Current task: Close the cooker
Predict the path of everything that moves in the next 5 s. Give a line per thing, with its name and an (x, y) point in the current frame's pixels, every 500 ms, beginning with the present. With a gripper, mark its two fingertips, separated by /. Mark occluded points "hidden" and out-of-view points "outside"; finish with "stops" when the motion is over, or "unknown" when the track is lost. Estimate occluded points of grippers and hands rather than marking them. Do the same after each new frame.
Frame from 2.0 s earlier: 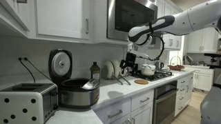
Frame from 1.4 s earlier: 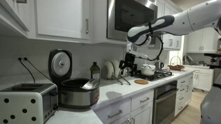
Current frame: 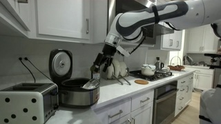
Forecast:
gripper: (103, 72)/(96, 72) (89, 61)/(80, 60) (80, 52)/(70, 49) (79, 51)/(70, 49) (72, 41)/(62, 41) (65, 34)/(55, 34) (57, 36)/(46, 37) (60, 36)/(50, 38) (57, 40)/(53, 41) (55, 39)/(55, 39) (57, 43)/(56, 43)

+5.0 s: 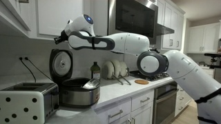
rice cooker lid: (60, 66) (61, 66) (63, 66) (62, 66) (62, 66) (62, 66) (63, 66) (64, 66) (66, 67) (67, 67) (69, 68)
gripper: (57, 43)/(56, 43) (57, 48)/(57, 48) (60, 48)/(60, 48) (63, 46)/(63, 46) (60, 42)/(60, 42) (56, 44)/(56, 44) (58, 48)/(58, 49) (63, 49)/(63, 49) (66, 50)/(66, 50) (68, 53)/(68, 53) (69, 55)/(69, 55)

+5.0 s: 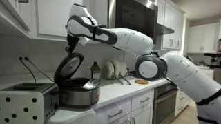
rice cooker lid: (69, 68) (70, 69) (72, 71) (73, 73) (74, 75) (74, 77) (74, 79) (74, 80) stops
gripper: (69, 55)/(69, 55) (72, 56)/(72, 57) (76, 61)/(76, 61) (78, 64)/(78, 64) (79, 66)/(79, 66) (81, 69)/(81, 69) (81, 71)/(81, 71) (82, 73)/(82, 74) (80, 73)/(80, 73) (78, 74)/(78, 74) (79, 74)/(79, 75)

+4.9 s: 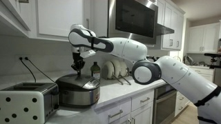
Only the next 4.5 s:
gripper: (79, 74)/(79, 75) (80, 74)/(80, 75) (82, 73)/(79, 75) (79, 60)/(71, 62) (79, 46)/(71, 47) (82, 35)/(74, 35) (82, 35)/(74, 35) (88, 32)/(80, 31) (104, 27)/(99, 26) (117, 24)/(113, 23)

